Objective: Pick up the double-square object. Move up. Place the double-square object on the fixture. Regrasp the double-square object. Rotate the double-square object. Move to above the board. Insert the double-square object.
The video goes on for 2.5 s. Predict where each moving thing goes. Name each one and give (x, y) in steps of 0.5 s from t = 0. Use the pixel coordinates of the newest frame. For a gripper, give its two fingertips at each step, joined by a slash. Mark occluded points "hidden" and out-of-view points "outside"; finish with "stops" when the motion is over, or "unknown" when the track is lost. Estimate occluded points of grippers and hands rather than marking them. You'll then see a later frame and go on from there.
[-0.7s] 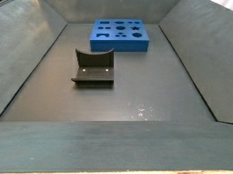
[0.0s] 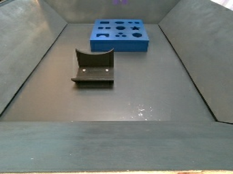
purple double-square object: (120, 1) (116, 4) (112, 8) (107, 11) (106, 14) (104, 16)
gripper: outside outside (104, 6)/(113, 7) (103, 9)/(112, 10) (102, 11)/(111, 12) (100, 14)/(108, 15)

